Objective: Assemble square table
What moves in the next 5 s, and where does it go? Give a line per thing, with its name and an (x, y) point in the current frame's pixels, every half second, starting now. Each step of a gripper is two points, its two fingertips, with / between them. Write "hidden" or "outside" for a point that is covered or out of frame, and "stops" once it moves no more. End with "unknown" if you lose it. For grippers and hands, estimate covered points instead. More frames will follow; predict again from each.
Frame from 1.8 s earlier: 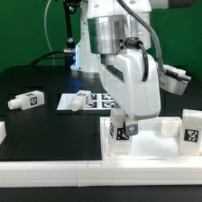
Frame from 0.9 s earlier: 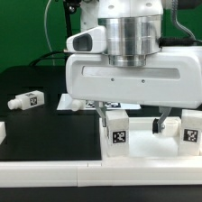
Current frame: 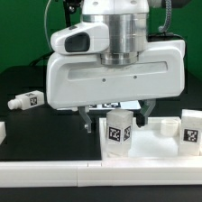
gripper: (96, 131)/(137, 125) (103, 129)/(130, 127) (105, 127)/(130, 130) (110, 125)/(124, 133) (112, 125)/(121, 133) (100, 124)/(137, 130) (107, 125)/(131, 131) (117, 125)/(121, 131) (121, 126)/(122, 132) (110, 124)/(134, 132) (101, 128)/(143, 128)

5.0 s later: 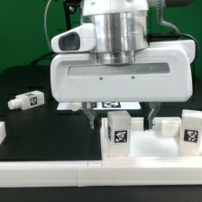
gripper: (101, 128)/(143, 128) (98, 130)/(140, 127) (109, 129)/(127, 129) (113, 126)/(124, 131) (116, 125)/(119, 131) (122, 126)/(117, 132) (122, 121)/(134, 134) (110, 122)/(145, 129) (108, 124)/(133, 129) (109, 123)/(126, 128) (107, 121)/(130, 126)

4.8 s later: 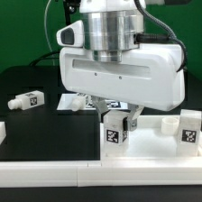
white table leg: (116, 136) (116, 136) (116, 136) (116, 136) (116, 136) (116, 136) (116, 136) (112, 135) (108, 133) (114, 136) (123, 135)
white table leg: (188, 135) (189, 135) (189, 135) (189, 134) (189, 134) (189, 134) (189, 134) (185, 134) (181, 134) (181, 128) (177, 120)
white square tabletop: (148, 140) (148, 140) (148, 141) (148, 141) (148, 141) (148, 141) (148, 141) (146, 140) (142, 139) (140, 136) (132, 133)
gripper: (109, 123)/(126, 128) (105, 106)/(139, 112) (107, 103)/(138, 111) (126, 97)/(147, 107) (139, 97)/(142, 110) (140, 102)/(142, 114) (136, 118)/(136, 129) (145, 121)/(146, 132) (144, 125)/(144, 127) (132, 119)/(134, 120) (112, 118)/(114, 119)

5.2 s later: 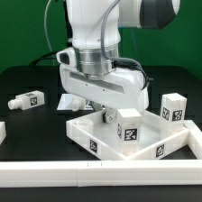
white table leg: (128, 134) (164, 127) (169, 120) (165, 112) (163, 106) (167, 106) (167, 107) (171, 107) (171, 109) stops
white table leg: (172, 115) (168, 103) (158, 100) hidden hidden hidden hidden (113, 106) (112, 109) stops
white square tabletop: (128, 132) (130, 130) (136, 129) (126, 128) (121, 130) (128, 134) (131, 135) (146, 137) (148, 140) stops
gripper: (103, 120)/(105, 120) (94, 121)/(97, 121) (93, 123)/(96, 123) (88, 130)/(91, 130) (95, 137)/(97, 136) (103, 141)/(104, 140) (121, 144)/(121, 143) (143, 146)/(142, 144) (147, 153)/(146, 151) (148, 158)/(143, 146) (126, 136)/(136, 127)

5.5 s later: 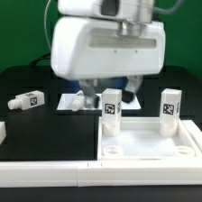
gripper: (99, 113)/(127, 107) (85, 94)/(124, 94) (64, 83)/(102, 83) (63, 75)/(100, 76) (62, 74)/(92, 76) (65, 84)/(92, 87) (68, 95)/(94, 99) (68, 97)/(96, 99) (63, 98)/(89, 100) (69, 101)/(94, 103) (74, 101)/(89, 103)

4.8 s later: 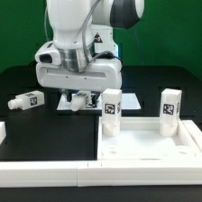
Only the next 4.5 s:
white table leg: (81, 100) (79, 97) (74, 97) (64, 99) (65, 102) (61, 104) (62, 107) (64, 111) stops
gripper: (71, 101)/(92, 103) (73, 100)/(85, 100) (71, 99)/(84, 97) (59, 103)/(69, 98) (60, 105)/(64, 100) (66, 106)/(64, 102) (67, 108)/(58, 105) (69, 110)/(59, 107) (73, 99)/(55, 93) (74, 97)/(77, 91)

